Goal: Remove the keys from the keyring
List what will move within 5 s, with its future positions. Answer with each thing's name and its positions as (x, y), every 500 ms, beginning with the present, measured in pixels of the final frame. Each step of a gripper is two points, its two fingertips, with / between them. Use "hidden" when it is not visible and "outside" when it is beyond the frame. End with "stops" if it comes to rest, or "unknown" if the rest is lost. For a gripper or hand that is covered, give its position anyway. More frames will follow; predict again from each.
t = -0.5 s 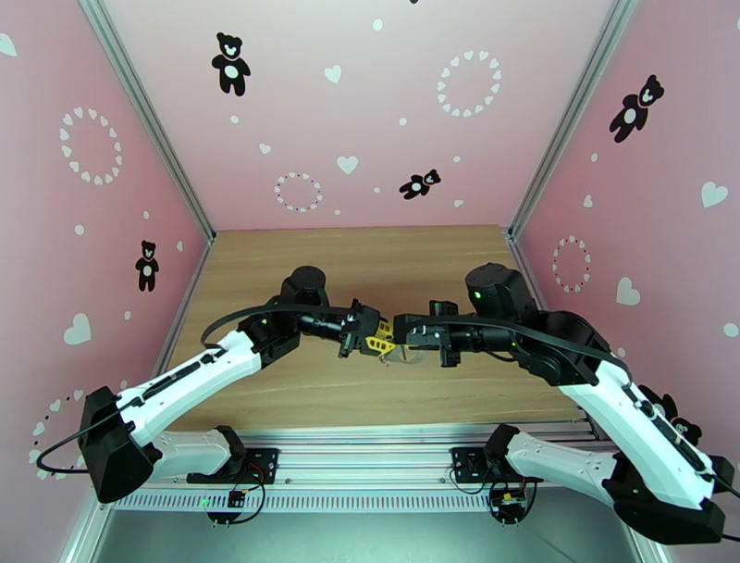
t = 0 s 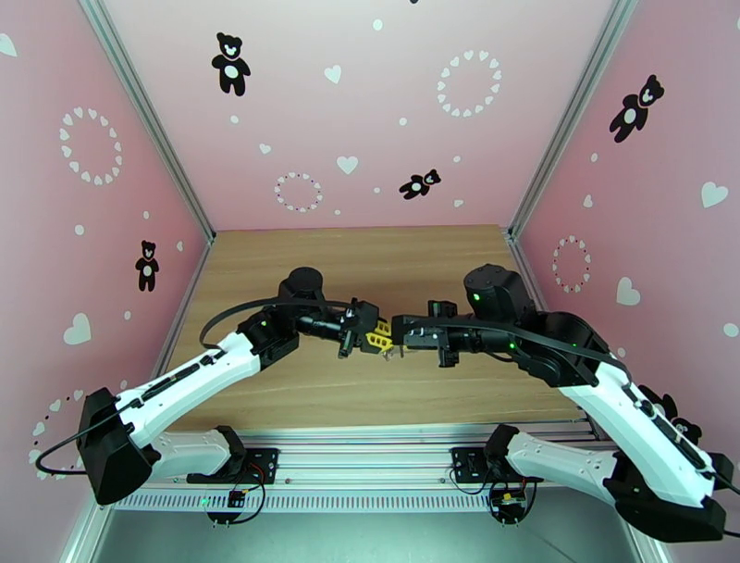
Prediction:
gray metal keyring holder with rings: (395, 345) (393, 348) (390, 350) (391, 352) (399, 350) (400, 346) (398, 345) (394, 338) (387, 333) (374, 334) hidden
left gripper: (394, 344)/(398, 335) (393, 344)/(397, 332) (392, 345)/(395, 328) (392, 344)/(395, 325) (396, 339)/(398, 321) (396, 337)/(400, 319) (395, 335)/(398, 320) (394, 334)/(395, 323) (391, 332)/(393, 324) (388, 327)/(390, 320) (389, 321)/(392, 314)
right gripper: (388, 342)/(388, 337) (390, 338)/(390, 334) (392, 334)/(392, 330) (393, 330)/(393, 327) (393, 328)/(393, 324) (393, 327)/(393, 322) (393, 328)/(393, 324) (393, 333)/(393, 328) (387, 340)/(387, 335) (370, 340)/(370, 336) (368, 331)/(368, 326)

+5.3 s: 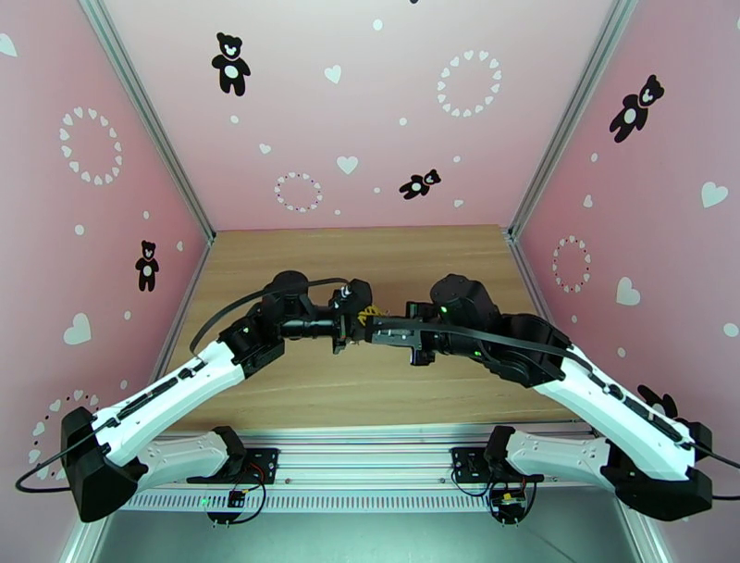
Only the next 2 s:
gray metal keyring holder with rings: (365, 331) (365, 327) (337, 335) (320, 342) (317, 344)
black-headed key: hidden (377, 345) (365, 365) (361, 373) (361, 373)
left gripper: (387, 322)/(390, 315) (376, 306)/(377, 299) (336, 318)/(336, 308) (301, 323)/(303, 310) (267, 334)/(279, 319)
right gripper: (364, 329)/(364, 324) (382, 324)/(383, 320) (400, 329)/(401, 322) (430, 325)/(435, 320) (444, 324)/(457, 324)

